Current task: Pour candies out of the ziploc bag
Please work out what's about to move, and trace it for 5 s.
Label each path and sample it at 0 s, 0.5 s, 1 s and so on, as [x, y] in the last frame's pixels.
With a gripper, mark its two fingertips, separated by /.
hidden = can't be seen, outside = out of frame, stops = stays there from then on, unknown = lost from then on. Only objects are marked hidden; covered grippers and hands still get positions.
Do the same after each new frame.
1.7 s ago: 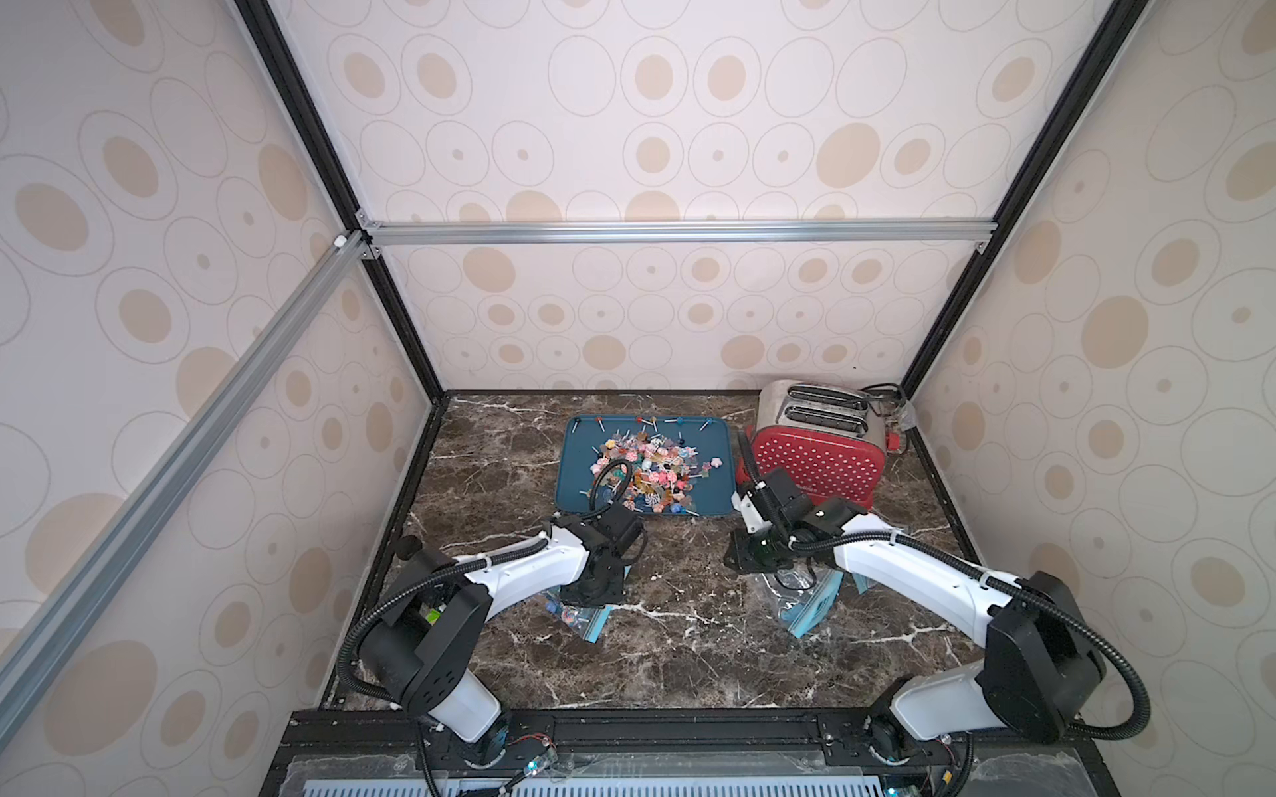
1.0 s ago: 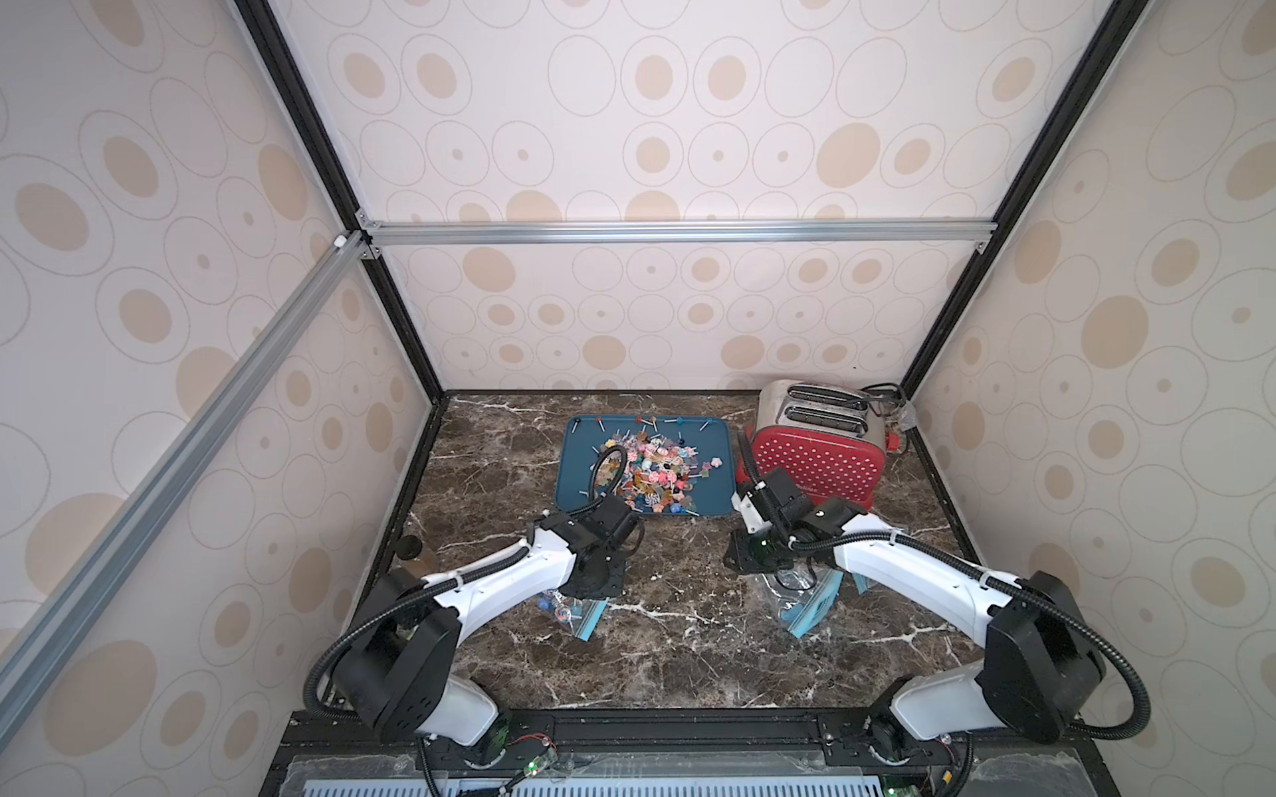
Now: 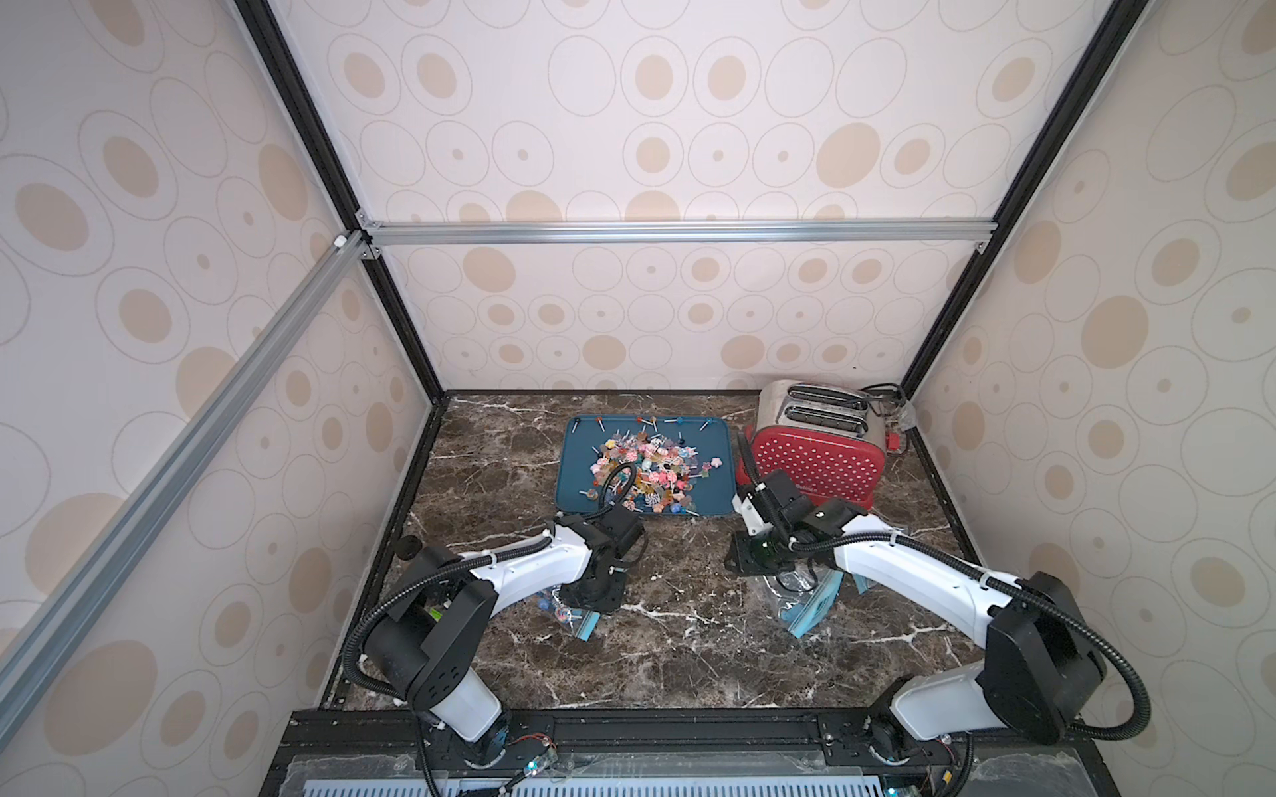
clear ziploc bag of candies: [576, 604] [576, 604] [575, 604] [574, 604] [574, 604] [576, 604] [596, 598] [616, 592] stops
robot's left gripper: [588, 603]/[606, 608] [591, 606]/[604, 609] [591, 605]/[599, 607] [590, 603]/[602, 606] [594, 604]/[597, 605] [601, 605]/[602, 605] [636, 595]/[636, 595] stops
robot's right gripper: [723, 562]/[736, 561] [724, 562]/[736, 561] [724, 562]/[736, 562] [724, 562]/[736, 562] [724, 563]/[736, 562] [716, 566]/[728, 565] [680, 573]/[689, 574] [656, 582]/[666, 583] [648, 575]/[658, 576] stops

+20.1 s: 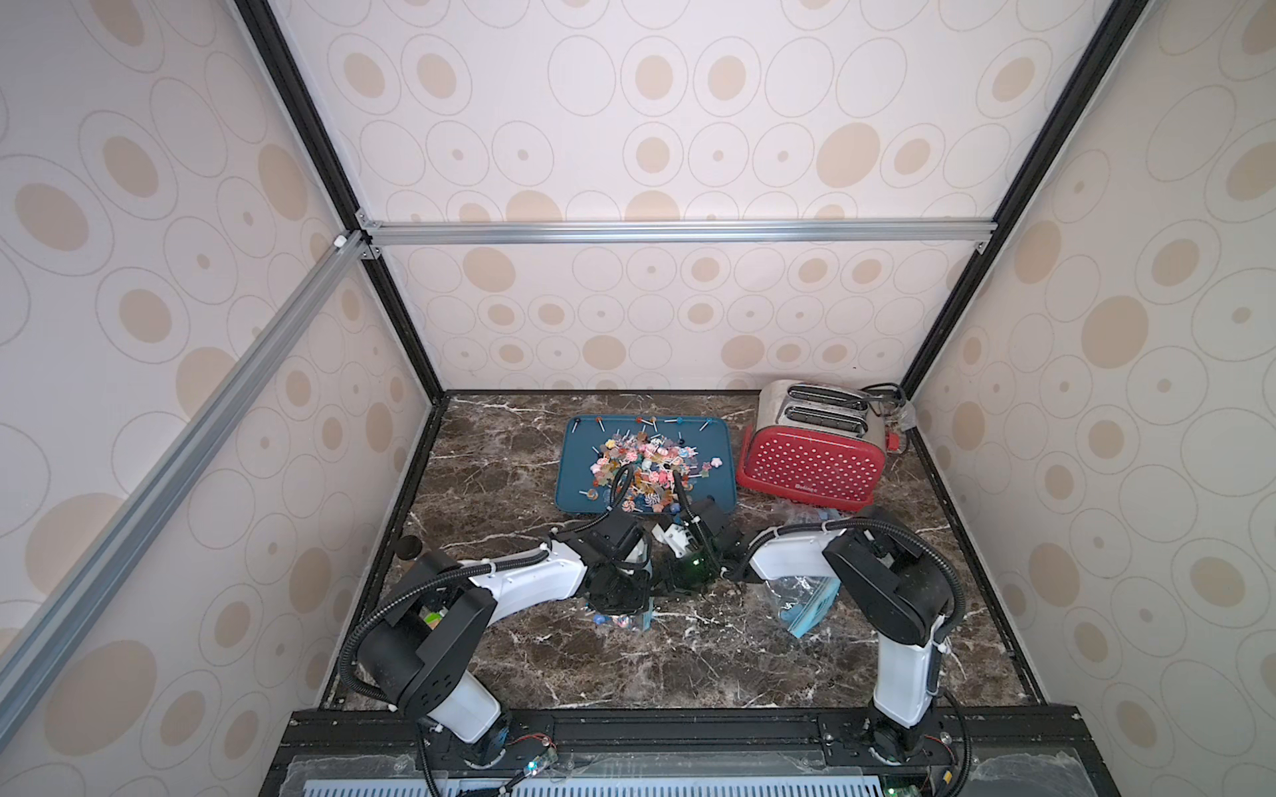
robot's left gripper: [640, 609]/[647, 609] [645, 606]/[645, 606] [634, 599]/[635, 599] [620, 580]/[620, 580] [616, 575]/[617, 575] [626, 576]/[627, 576] [631, 581]/[632, 581] [634, 580]/[637, 579] [598, 575]/[630, 570] [581, 581]/[612, 573] [591, 583]/[621, 574]
robot's right gripper: [644, 592]/[644, 592] [644, 592]/[644, 592] [641, 589]/[641, 589] [645, 586]/[645, 586] [652, 587]/[652, 587] [666, 571]/[682, 572] [640, 543]/[663, 556] [625, 560]/[644, 574] [627, 564]/[640, 574] [634, 576]/[634, 576] [635, 574]/[635, 574]

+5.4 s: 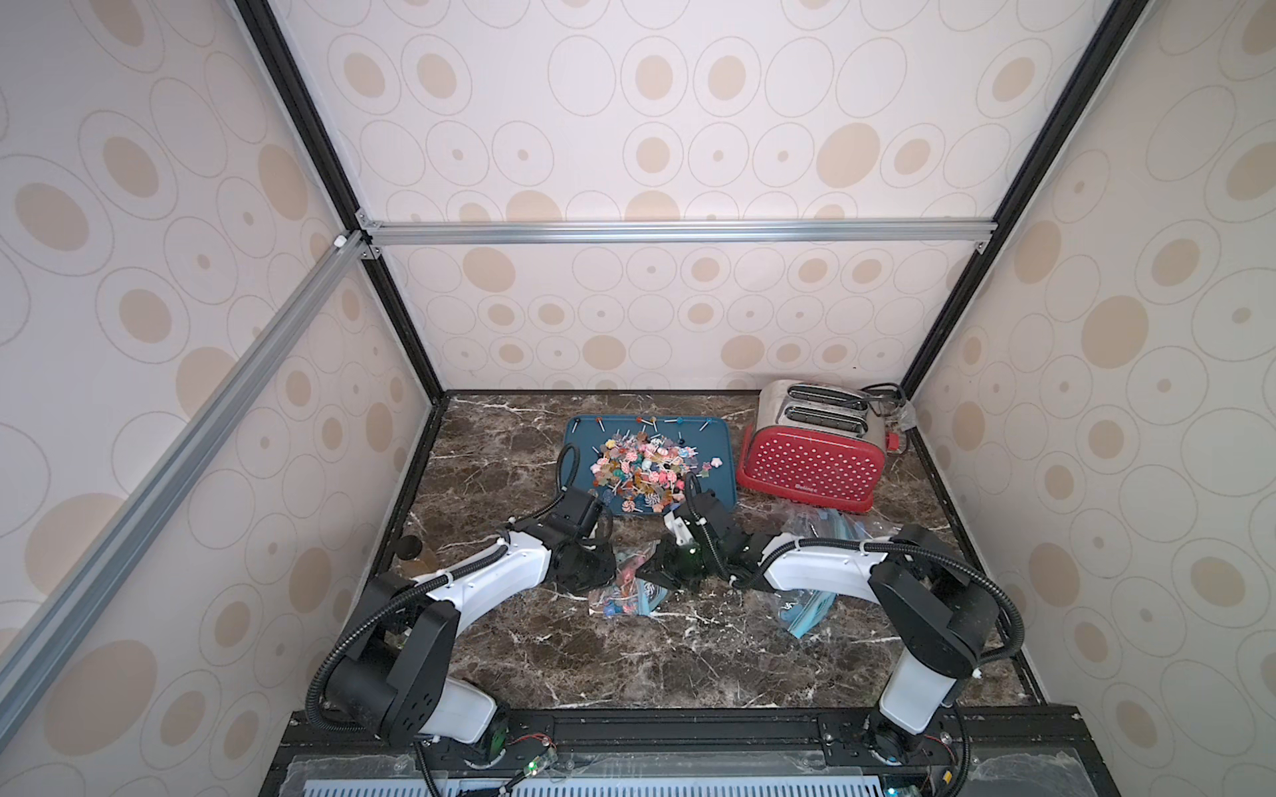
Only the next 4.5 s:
clear ziploc bag of candies: [632, 588] [632, 588] [634, 571] [640, 505] [649, 454] [651, 443] [648, 439] [643, 435] [631, 437] [612, 438]
robot's left gripper: [604, 581]/[614, 578] [610, 575]/[611, 575] [607, 565]/[607, 565] [614, 490]/[614, 490] [628, 423]/[628, 423] [646, 410]/[646, 409] [649, 409]/[649, 409] [646, 408]/[646, 408] [635, 409]/[636, 409] [620, 409]/[620, 409]
robot's right gripper: [635, 574]/[635, 574] [635, 574]/[635, 574] [624, 551]/[624, 551] [624, 484]/[624, 484] [652, 421]/[652, 421] [661, 435]/[661, 435] [665, 439]/[665, 439] [664, 432]/[664, 432] [650, 433]/[650, 433] [625, 433]/[625, 433]

